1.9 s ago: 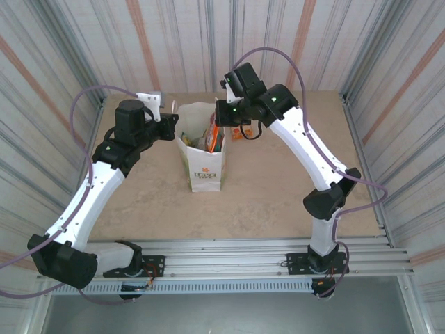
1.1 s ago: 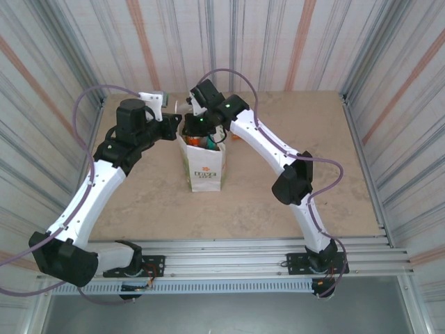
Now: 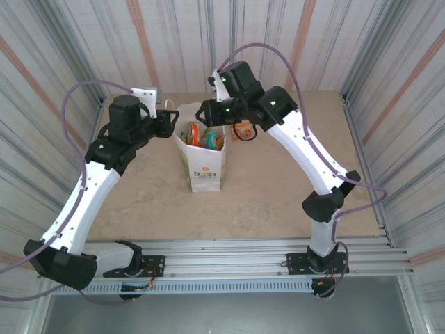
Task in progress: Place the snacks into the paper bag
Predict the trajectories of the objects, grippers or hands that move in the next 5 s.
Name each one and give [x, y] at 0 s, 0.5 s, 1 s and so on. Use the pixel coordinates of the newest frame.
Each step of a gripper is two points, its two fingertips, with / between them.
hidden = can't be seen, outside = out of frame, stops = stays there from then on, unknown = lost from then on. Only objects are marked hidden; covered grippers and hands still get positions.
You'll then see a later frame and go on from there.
orange and pink candy packet: [193, 136] [195, 138] [197, 141] [193, 135] [196, 134] [202, 138] [200, 136] [200, 137] [202, 138] stops
robot's left gripper: [168, 113]/[177, 114] [172, 117]/[173, 117] [174, 116]/[174, 116] [175, 116]/[175, 116] [175, 115]/[175, 115] [176, 114]/[176, 114] [175, 113]/[176, 113] [175, 113]/[175, 113] [176, 113]/[176, 113] [171, 112]/[178, 112] [157, 119]/[171, 119]
robot's right gripper: [198, 118]/[209, 117] [191, 130]/[203, 129] [191, 139]/[202, 138] [191, 133]/[193, 133] [193, 126]/[194, 126] [198, 136]/[207, 137] [208, 115]/[221, 115] [198, 123]/[208, 122] [202, 139]/[211, 137] [195, 117]/[208, 116] [215, 108]/[228, 107]

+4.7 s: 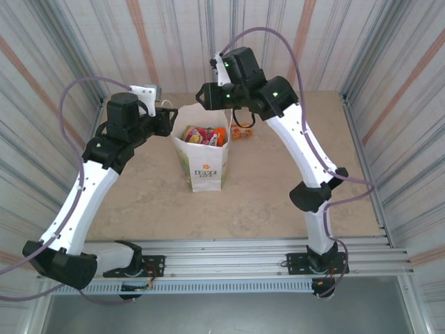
small orange snack packet: [241, 131] [241, 131] [241, 131] [241, 131] [241, 131] [241, 131] [251, 108] [231, 94] [205, 103] [195, 121] [205, 134]
robot's left gripper: [167, 111]/[176, 112] [154, 132]/[167, 131] [155, 148]/[168, 146] [162, 148]/[173, 147] [165, 147]/[176, 146] [166, 145]/[176, 143] [160, 135]/[170, 135] [158, 120]/[169, 119] [167, 113]/[167, 113] stops
robot's right gripper: [198, 99]/[211, 98] [235, 120]/[247, 121] [253, 129]/[263, 134] [248, 130]/[256, 135] [246, 130]/[252, 134] [248, 133]/[248, 133] [258, 108]/[258, 108] [241, 97]/[241, 97] [209, 101]/[210, 101] [197, 125]/[198, 125] [206, 120]/[217, 119]

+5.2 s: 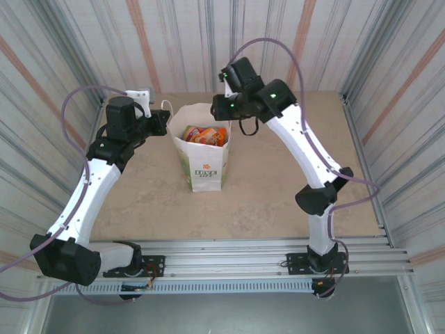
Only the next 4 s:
white paper bag: [202, 146] [202, 146] [212, 146] [222, 147] [232, 147] stops
orange and pink candy packet: [204, 137] [204, 137] [214, 138] [223, 138] [233, 138] stops
small orange snack packet: [209, 137] [209, 137] [219, 138] [229, 138] [239, 139] stops
robot's left gripper: [168, 113]/[169, 113] [169, 114]/[169, 114] [172, 114]/[172, 114] [198, 114]/[198, 114] [197, 107]/[207, 109] [134, 120]/[161, 120] [134, 155]/[159, 154] [133, 159]/[157, 159] [130, 160]/[153, 158]
robot's right gripper: [213, 112]/[225, 111] [228, 104]/[242, 104] [231, 108]/[231, 108] [258, 109]/[258, 109] [271, 110]/[281, 112] [296, 131]/[321, 137] [295, 154]/[319, 158] stops

